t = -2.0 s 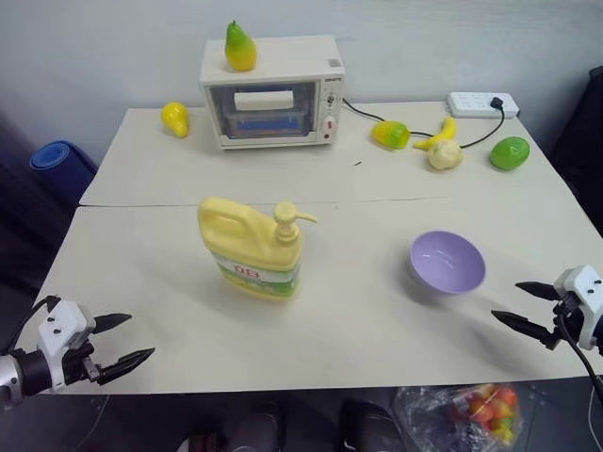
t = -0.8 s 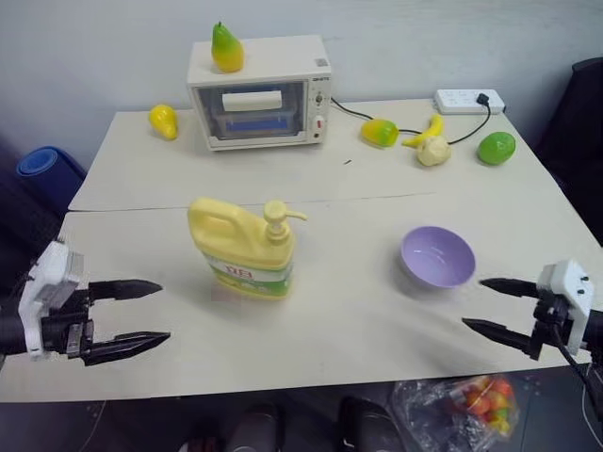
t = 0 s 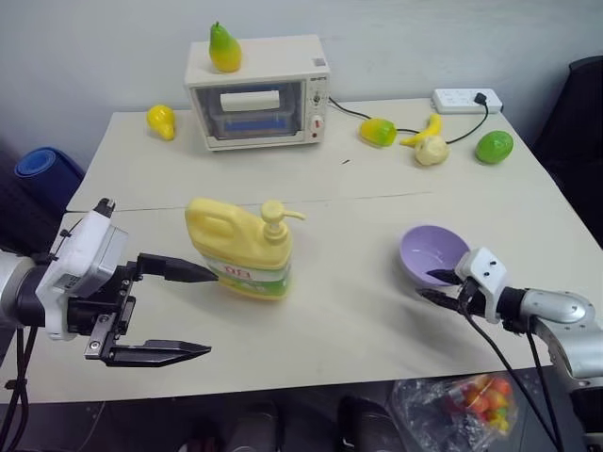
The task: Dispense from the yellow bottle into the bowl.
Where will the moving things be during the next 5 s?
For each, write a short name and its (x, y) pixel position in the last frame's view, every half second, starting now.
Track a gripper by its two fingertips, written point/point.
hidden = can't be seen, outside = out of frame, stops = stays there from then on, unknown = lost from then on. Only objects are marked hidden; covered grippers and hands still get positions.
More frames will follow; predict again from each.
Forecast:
purple bowl: (437, 258) (442, 258) (440, 256) (441, 254) (414, 255) (366, 246) (337, 239) (336, 232) (335, 225) (330, 224) (328, 228)
left gripper: (219, 278)/(212, 348) (224, 269)/(218, 339) (223, 263)/(218, 330) (223, 250)/(221, 316) (228, 211)/(227, 274) (249, 171)/(245, 234) (265, 151)/(259, 210) (269, 165)/(265, 203) (273, 178)/(270, 196) (275, 191)/(273, 196) (277, 204)/(274, 209)
right gripper: (426, 272)/(416, 290) (420, 276)/(415, 284) (426, 265)/(413, 281) (428, 270)/(415, 277) (408, 280)/(399, 290) (368, 272)/(361, 287) (344, 265)/(337, 282) (338, 256)/(330, 273) (333, 247)/(323, 263) (327, 248)/(318, 264) (326, 256)/(319, 272)

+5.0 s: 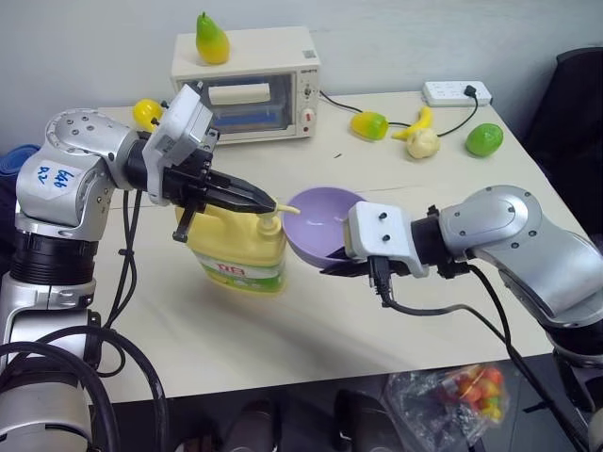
purple bowl: (328, 228) (334, 224) (342, 218) (349, 213) (351, 213) (340, 218) (341, 230) (341, 239) (338, 243) stops
left gripper: (277, 204)/(274, 209) (276, 203)/(273, 208) (274, 202)/(272, 207) (272, 201)/(270, 206) (270, 199)/(268, 204) (269, 194)/(267, 199) (267, 193)/(265, 198) (270, 193)/(269, 198) (277, 195)/(274, 199) (272, 199)/(270, 203) (269, 199)/(267, 203)
right gripper: (326, 256)/(319, 272) (333, 254)/(327, 270) (341, 249)/(334, 265) (350, 245)/(342, 261) (356, 242)/(348, 260) (348, 245)/(340, 264) (351, 257)/(344, 278) (351, 269)/(345, 290) (349, 275)/(343, 295) (350, 279)/(344, 299) (349, 283)/(345, 301)

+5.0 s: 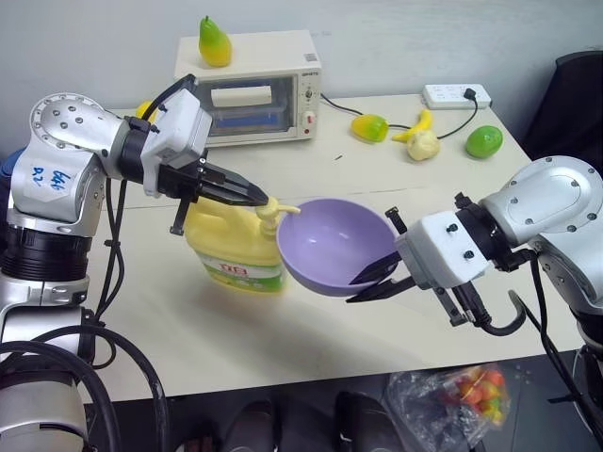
purple bowl: (337, 247) (308, 270) (318, 263) (316, 238) (312, 222) (317, 221) (316, 213) stops
left gripper: (269, 199)/(267, 203) (269, 202)/(268, 208) (268, 156)/(265, 162) (237, 150)/(236, 155) (252, 176)/(249, 182) (255, 183)/(253, 187) (256, 185)/(253, 190) (257, 189)/(255, 194) stops
right gripper: (349, 283)/(345, 301) (312, 300)/(311, 313) (321, 293)/(319, 305) (321, 269)/(317, 283) (315, 250)/(310, 266) (322, 251)/(318, 267) (322, 243)/(316, 259) stops

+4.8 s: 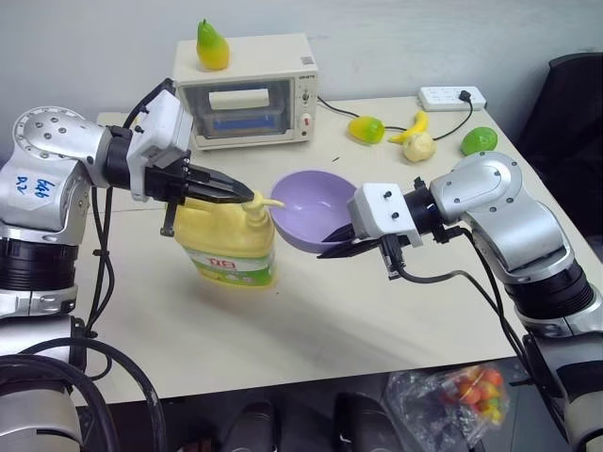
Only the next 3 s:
purple bowl: (317, 212) (317, 212) (319, 218) (362, 223) (399, 229) (418, 234) (416, 234)
left gripper: (254, 195)/(252, 200) (260, 192)/(257, 197) (256, 140)/(254, 147) (226, 182)/(225, 189) (210, 220)/(210, 227) (215, 243)/(213, 248) (207, 250)/(211, 262)
right gripper: (321, 241)/(316, 257) (321, 242)/(316, 258) (324, 248)/(319, 263) (361, 246)/(352, 260) (390, 248)/(380, 258) (402, 249)/(393, 267) (416, 237)/(402, 274)

